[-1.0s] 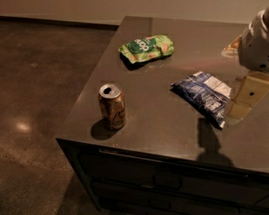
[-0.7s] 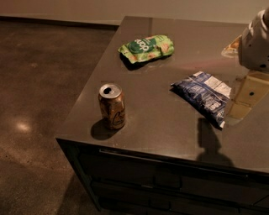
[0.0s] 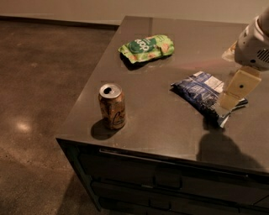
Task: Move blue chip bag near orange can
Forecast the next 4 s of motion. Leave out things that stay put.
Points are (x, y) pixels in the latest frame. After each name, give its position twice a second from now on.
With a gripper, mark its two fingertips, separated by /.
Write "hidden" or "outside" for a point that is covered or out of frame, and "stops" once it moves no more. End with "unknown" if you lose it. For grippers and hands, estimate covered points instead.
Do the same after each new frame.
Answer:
blue chip bag: (210, 97) (210, 97) (210, 97) (210, 97) (209, 96) (204, 97) (186, 100) (172, 108) (162, 113)
robot gripper: (219, 112)/(224, 57) (211, 111)/(218, 63) (203, 110)/(213, 68) (198, 108)/(208, 75) (199, 105)/(206, 84) (194, 103)/(198, 90) (178, 103)/(181, 91) (166, 112)/(167, 99) (158, 117)/(158, 104)

